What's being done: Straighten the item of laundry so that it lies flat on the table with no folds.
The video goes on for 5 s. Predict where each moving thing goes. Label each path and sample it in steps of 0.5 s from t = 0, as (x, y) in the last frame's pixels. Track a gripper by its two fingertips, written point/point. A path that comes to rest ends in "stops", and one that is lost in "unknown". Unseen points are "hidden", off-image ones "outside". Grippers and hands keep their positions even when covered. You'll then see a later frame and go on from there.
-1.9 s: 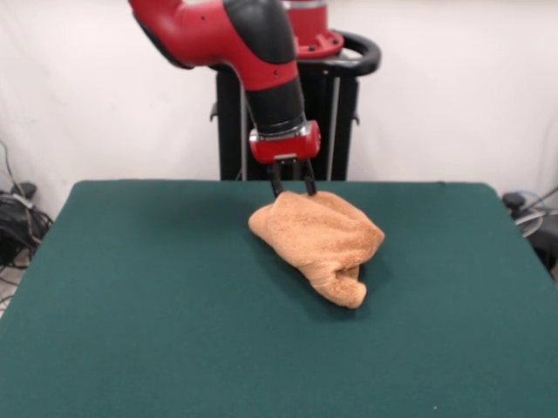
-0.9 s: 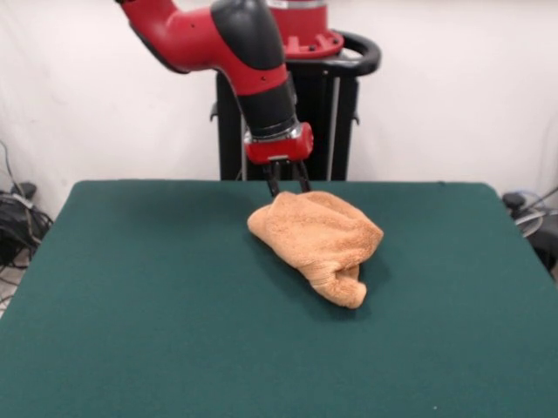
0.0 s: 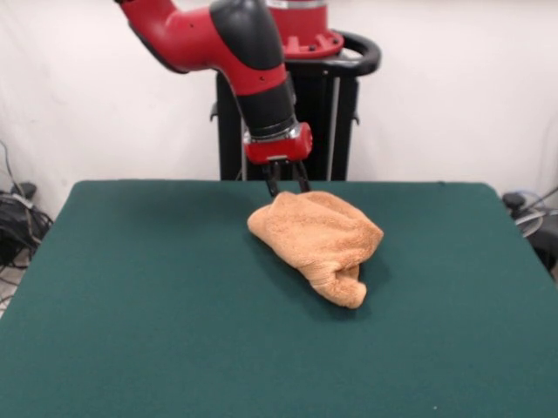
robot gripper: (276, 197)/(307, 194) (288, 196)/(296, 195) (288, 196)/(296, 195) (284, 196)/(293, 195) (286, 197)/(294, 196) (284, 196)/(293, 195) (283, 197)/(293, 196) (285, 198)/(294, 197) (286, 199)/(295, 198) (285, 201)/(313, 199) (287, 198)/(319, 197)

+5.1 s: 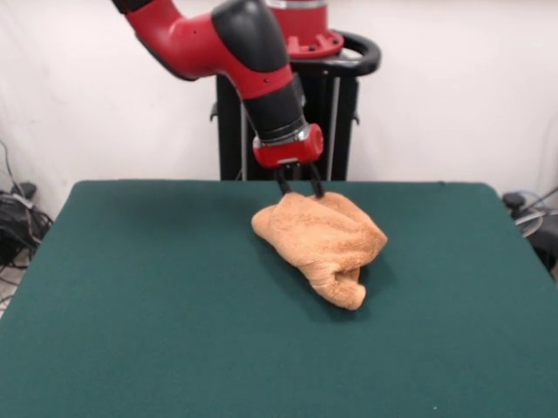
orange towel: (321, 242) (320, 242) (320, 242) (320, 242) (320, 242) (316, 244) (312, 244) stops
robot gripper: (288, 198)/(320, 197) (292, 194)/(324, 193) (295, 194)/(327, 192) (297, 195)/(329, 193) (293, 197)/(326, 196) (290, 201)/(324, 203) (280, 200)/(315, 203) (273, 199)/(307, 203) (270, 200)/(302, 204) stops

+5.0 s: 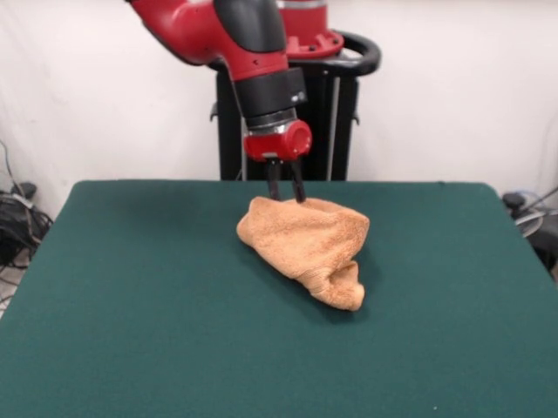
robot gripper: (275, 199)/(302, 202) (277, 197)/(303, 199) (273, 197)/(298, 198) (277, 197)/(303, 197) (278, 200)/(306, 199) (276, 201)/(303, 200) (272, 203)/(298, 205) (281, 205)/(308, 209) (291, 208)/(318, 213) (304, 210)/(332, 217) (303, 206)/(332, 212)

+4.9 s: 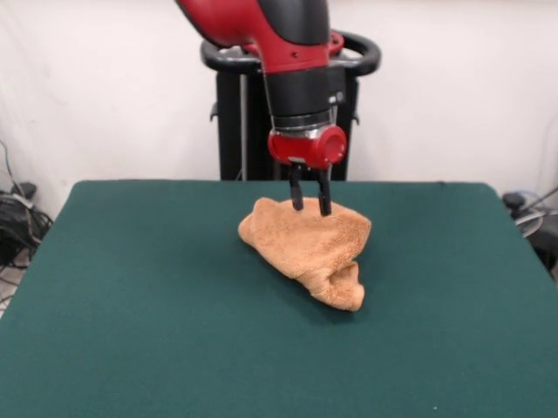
robot gripper: (298, 209)/(326, 215) (324, 194)/(357, 199) (332, 168)/(365, 173) (303, 138)/(335, 143) (253, 140)/(288, 146) (236, 134)/(269, 138) (248, 132)/(280, 130) (246, 140)/(280, 134) (239, 172)/(274, 160) (252, 192)/(288, 177) (247, 207)/(282, 189)

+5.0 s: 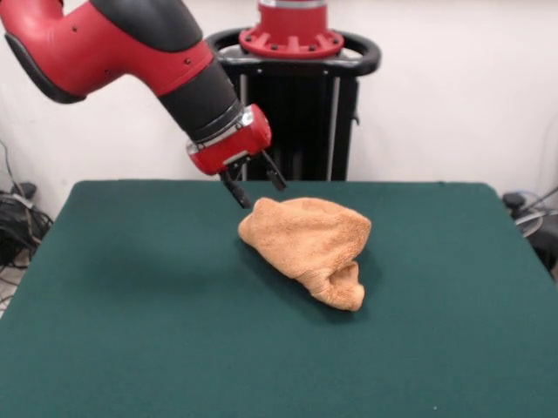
robot gripper: (247, 207)/(282, 189) (244, 211)/(281, 193) (252, 210)/(289, 192) (252, 206)/(289, 190) (248, 197)/(285, 182) (245, 187)/(282, 172) (257, 181)/(293, 165) (254, 181)/(289, 165) (251, 181)/(285, 165) (250, 182)/(284, 165) (241, 194)/(275, 178)

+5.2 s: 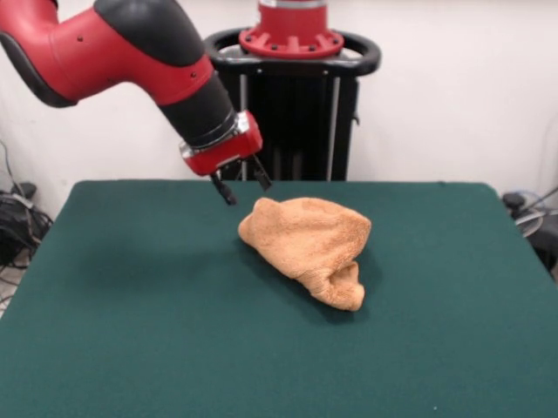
robot gripper: (233, 204)/(268, 188) (219, 209)/(255, 195) (220, 210)/(257, 195) (234, 209)/(270, 194) (250, 209)/(284, 192) (254, 210)/(286, 192) (252, 210)/(285, 192) (246, 211)/(280, 194) (242, 212)/(276, 195) (247, 213)/(281, 195) (251, 213)/(285, 196)

